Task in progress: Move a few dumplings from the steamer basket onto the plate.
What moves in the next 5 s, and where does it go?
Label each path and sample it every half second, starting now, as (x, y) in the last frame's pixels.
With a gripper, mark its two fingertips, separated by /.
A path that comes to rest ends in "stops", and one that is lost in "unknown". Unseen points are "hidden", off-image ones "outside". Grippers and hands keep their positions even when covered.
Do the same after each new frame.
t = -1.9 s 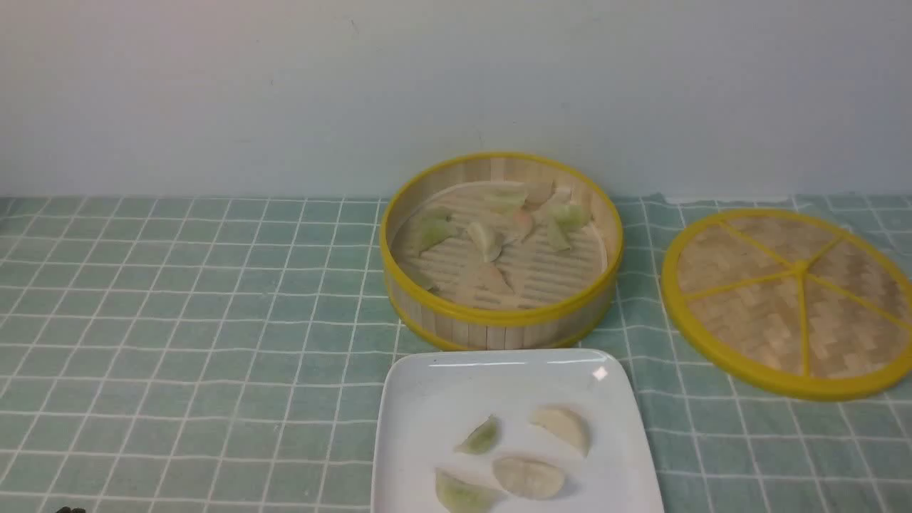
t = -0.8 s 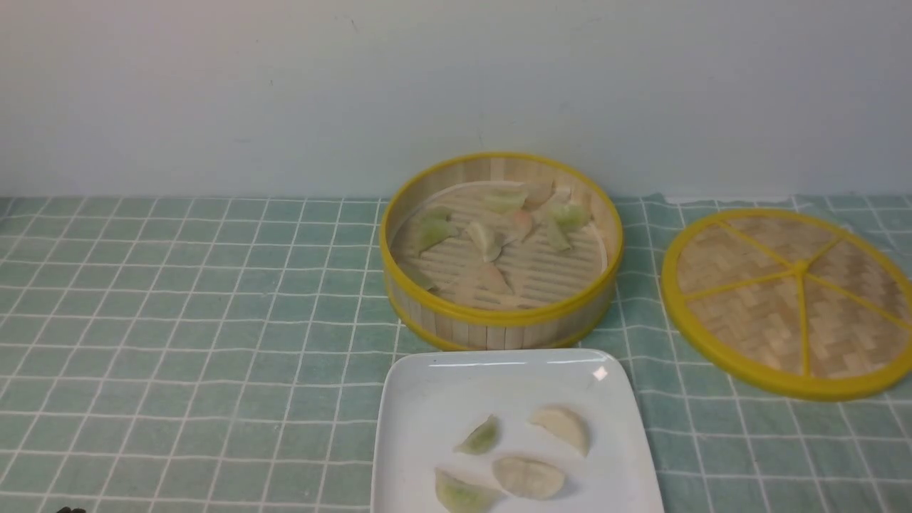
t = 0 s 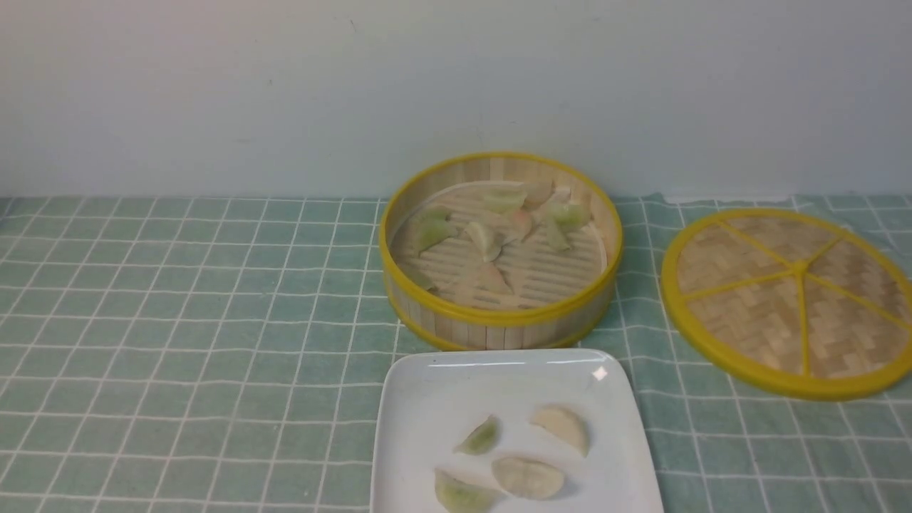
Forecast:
green dumpling: (430, 235) (430, 235) (430, 235) (430, 235) (430, 235) hidden hidden hidden (476, 400) (480, 418) (455, 420)
robot's left gripper: outside outside (170, 278)/(170, 278) (356, 180)/(356, 180) (419, 194)/(438, 205) (418, 230)/(446, 247) (425, 246)/(436, 253) (421, 137)/(435, 144) (452, 275)/(466, 286) (455, 391)/(475, 408) (436, 339)/(445, 345)
robot's right gripper: outside outside outside (900, 365)/(900, 365) (899, 370)/(899, 370) (899, 372)/(899, 372) (900, 374)/(900, 374) (899, 379)/(899, 379) (898, 385)/(898, 385) (898, 388)/(898, 388) (843, 284)/(843, 284)

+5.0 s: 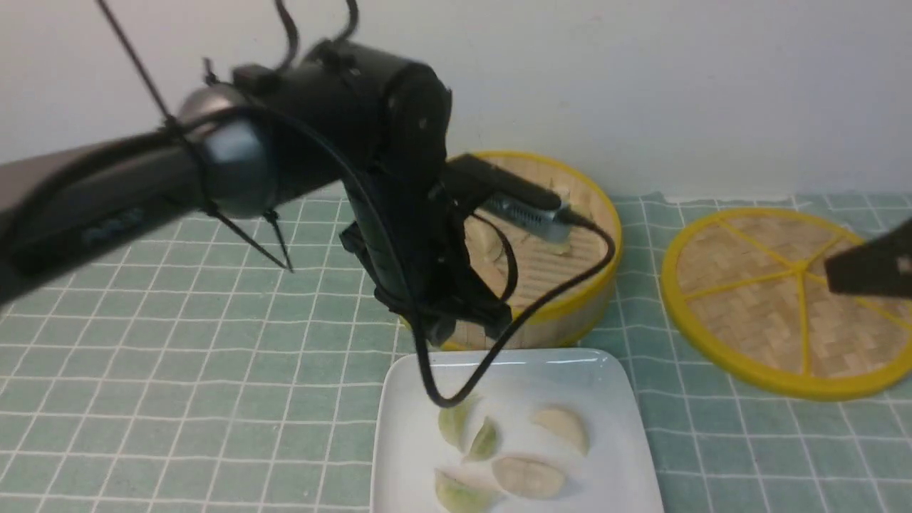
pale green dumpling: (556, 235) (556, 235) hidden hidden hidden (564, 439) (559, 445) (555, 450) stops
robot's left gripper: (436, 339)/(445, 345) (329, 346)/(329, 346) (179, 394)/(179, 394) (114, 374)/(114, 374) (121, 365)/(121, 365) (121, 366)/(121, 366) (121, 366)/(121, 366) (150, 363)/(150, 363) (228, 298)/(228, 298) (153, 301)/(153, 301) (17, 383)/(17, 383)
robot's right gripper: (843, 284)/(843, 284) (609, 196)/(615, 194) (536, 243)/(570, 227) (549, 247)/(565, 240) (560, 178)/(580, 169) (547, 411)/(566, 401) (525, 445)/(564, 421) (751, 223)/(752, 223) outside outside outside

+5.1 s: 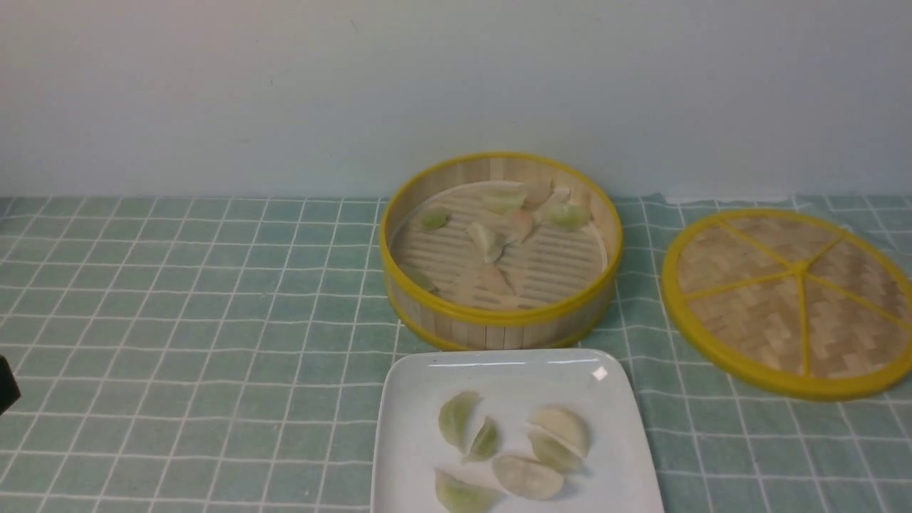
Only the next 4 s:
robot's left gripper: (9, 379)/(9, 379) (18, 432)/(18, 432) outside stops

